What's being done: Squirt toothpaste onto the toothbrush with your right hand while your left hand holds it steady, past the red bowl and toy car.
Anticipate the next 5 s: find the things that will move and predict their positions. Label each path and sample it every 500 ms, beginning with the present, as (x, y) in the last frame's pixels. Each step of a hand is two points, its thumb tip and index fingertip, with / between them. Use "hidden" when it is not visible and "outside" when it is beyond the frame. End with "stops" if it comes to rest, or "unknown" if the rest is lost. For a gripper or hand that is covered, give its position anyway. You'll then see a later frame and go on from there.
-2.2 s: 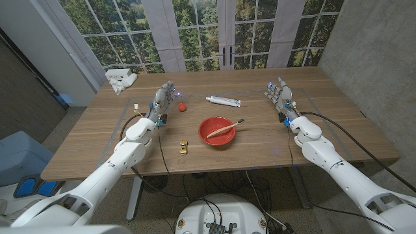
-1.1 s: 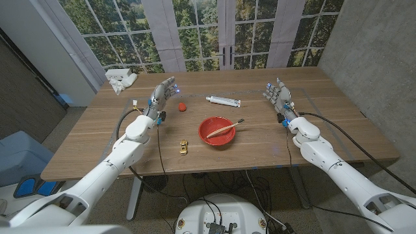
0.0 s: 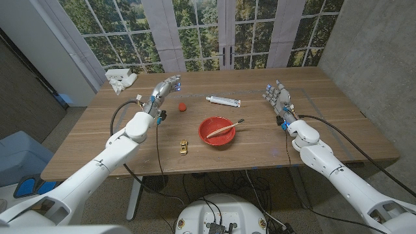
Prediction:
left robot hand: (179, 79)/(179, 76) (184, 80)/(184, 76) (188, 82)/(189, 77) (192, 84)/(193, 79) (196, 85)/(197, 80) (198, 89)/(201, 84) (200, 92)/(205, 88) (202, 96)/(209, 93) (204, 100)/(210, 98) (207, 105)/(212, 104) (208, 110)/(213, 109)
right robot hand: (277, 81)/(268, 85) (278, 81)/(270, 85) (280, 81)/(270, 85) (280, 81)/(271, 85) (281, 81)/(272, 86) (281, 82)/(272, 87) (282, 84)/(272, 87) (282, 85)/(273, 88) (283, 86)/(274, 89) stops

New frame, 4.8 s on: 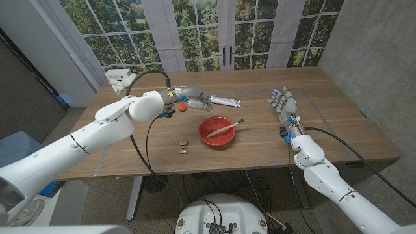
left robot hand: (208, 109)/(213, 107) (209, 113)/(213, 110) (211, 117)/(214, 116) (216, 123)/(218, 119) (217, 125)/(220, 122) (219, 127)/(222, 125) (219, 128)/(222, 127) (218, 129)/(221, 127) (217, 130)/(219, 128) (216, 132)/(219, 130) (215, 135)/(219, 132)
right robot hand: (285, 87)/(275, 90) (286, 88)/(276, 90) (289, 90)/(278, 92) (291, 91)/(280, 94) (293, 92)/(282, 94) (295, 93)/(283, 95) (296, 93)/(285, 96) stops

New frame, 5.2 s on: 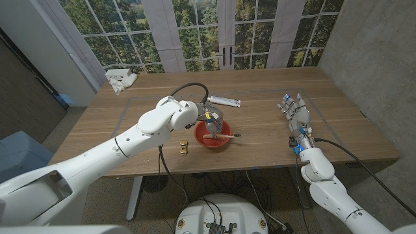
wooden toothbrush: (222, 136) (222, 136) (221, 136) (220, 136) (220, 133) (221, 126) (220, 119) (218, 110) (216, 104) (211, 98) (205, 95)
left robot hand: (214, 136)/(219, 133) (214, 138)/(219, 134) (214, 138)/(219, 134) (214, 138)/(218, 134) (214, 135)/(218, 132) (214, 129)/(217, 126) (212, 123)/(215, 120) (209, 117)/(212, 113) (207, 111)/(210, 108) (205, 106)/(207, 102) (200, 103)/(201, 99)
right robot hand: (299, 94)/(287, 95) (298, 93)/(285, 94) (297, 93)/(285, 94) (297, 92)/(285, 94) (297, 92)/(284, 93) (295, 91)/(283, 93) (293, 91)/(282, 92) (288, 89)/(278, 91) (282, 88)/(275, 89) (275, 87)/(271, 87) (268, 87)/(265, 85)

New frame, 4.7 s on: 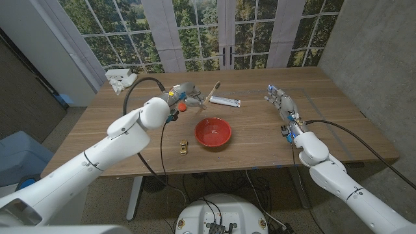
wooden toothbrush: (209, 96) (201, 94) (196, 93) (190, 96) (187, 96) (185, 96) (184, 96) (183, 98) (182, 100) stops
left robot hand: (203, 104)/(205, 100) (198, 103)/(198, 99) (193, 103)/(193, 99) (190, 103)/(188, 98) (188, 103)/(186, 98) (186, 102)/(184, 98) (186, 102)/(182, 98) (185, 102)/(182, 99) (184, 104)/(181, 102) stops
right robot hand: (272, 87)/(269, 86) (265, 88)/(263, 84) (255, 89)/(255, 82) (247, 92)/(246, 81) (242, 90)/(240, 81) (238, 89)/(233, 80) (233, 87)/(228, 80) (228, 87)/(224, 80) (222, 88)/(219, 81) (219, 89)/(217, 81) (217, 91)/(217, 82)

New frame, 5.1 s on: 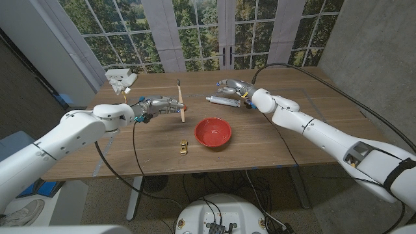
white toothpaste tube: (224, 101) (224, 101) (224, 101) (224, 101) (224, 101) (224, 101) (224, 101) (224, 101) (224, 99) (225, 96) (225, 93)
right robot hand: (217, 91)/(217, 83) (217, 93)/(217, 83) (215, 96)/(216, 86) (215, 99)/(217, 90) (217, 101)/(219, 93) (219, 103)/(220, 94) (219, 103)/(220, 95) (220, 103)/(220, 95) (220, 101)/(220, 94) (222, 99)/(222, 90) (224, 96)/(223, 87)

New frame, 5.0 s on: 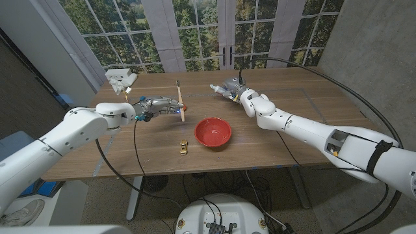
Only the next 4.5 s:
white toothpaste tube: (225, 93) (225, 88) (225, 84) (225, 80) (224, 81) (221, 89) (217, 100) stops
right robot hand: (224, 96)/(223, 87) (224, 91)/(222, 82) (224, 87)/(222, 78) (224, 84)/(221, 75) (224, 85)/(221, 76) (223, 89)/(220, 80) (221, 95)/(218, 85) (220, 97)/(214, 88) (219, 99)/(211, 91) (219, 99)/(210, 93)

